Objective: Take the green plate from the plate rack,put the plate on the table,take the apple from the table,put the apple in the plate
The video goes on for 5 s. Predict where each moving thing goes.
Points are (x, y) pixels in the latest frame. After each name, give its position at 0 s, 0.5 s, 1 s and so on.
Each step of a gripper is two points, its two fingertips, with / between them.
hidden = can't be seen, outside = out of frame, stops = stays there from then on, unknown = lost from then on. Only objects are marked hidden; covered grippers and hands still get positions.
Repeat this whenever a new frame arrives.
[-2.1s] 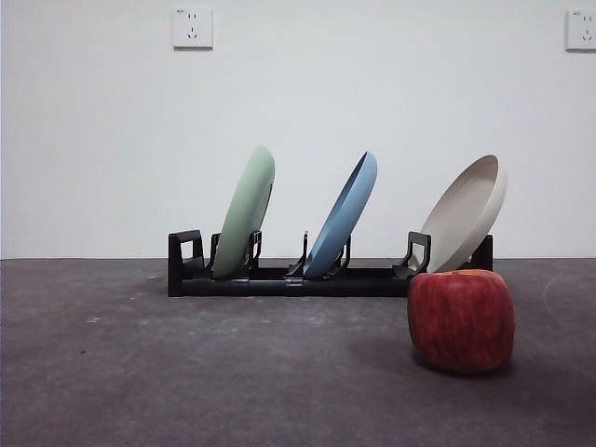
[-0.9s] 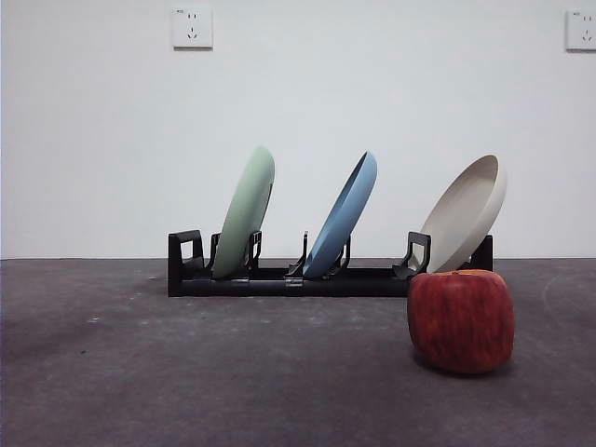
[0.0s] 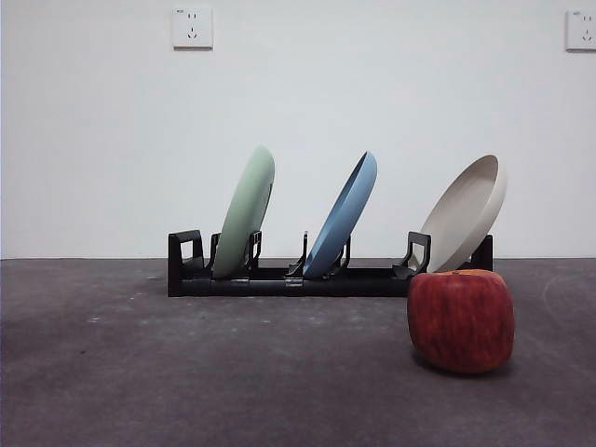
green plate: (244, 212) (244, 212) (244, 212) (244, 212) (244, 212) (244, 202) (223, 110) (225, 117) (240, 295) (250, 331) (250, 331)
left gripper: outside (71, 16)/(110, 2) (203, 113)/(255, 79) (226, 189)/(280, 171) (254, 183)/(265, 183) (252, 163)/(263, 165) (236, 65)/(245, 68) (247, 90)/(252, 100) (230, 292)/(227, 314) (240, 330)/(235, 388) (248, 312)/(246, 369)

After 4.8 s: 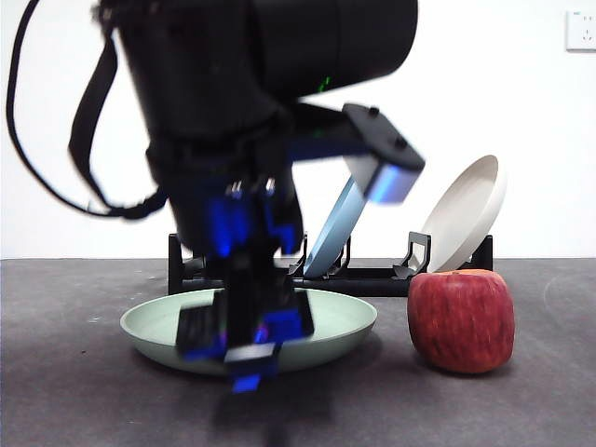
red apple: (460, 321) (460, 321) (460, 321) (464, 321) (449, 245) (342, 197) (282, 268) (276, 295) (271, 296) stops
right gripper: outside (478, 115)/(556, 173) (442, 229)/(528, 251) (422, 326)/(511, 313) (402, 262)/(491, 249) (298, 207)/(382, 204) (242, 284)/(320, 271) (237, 316)/(315, 295) (259, 198)/(342, 203) outside outside

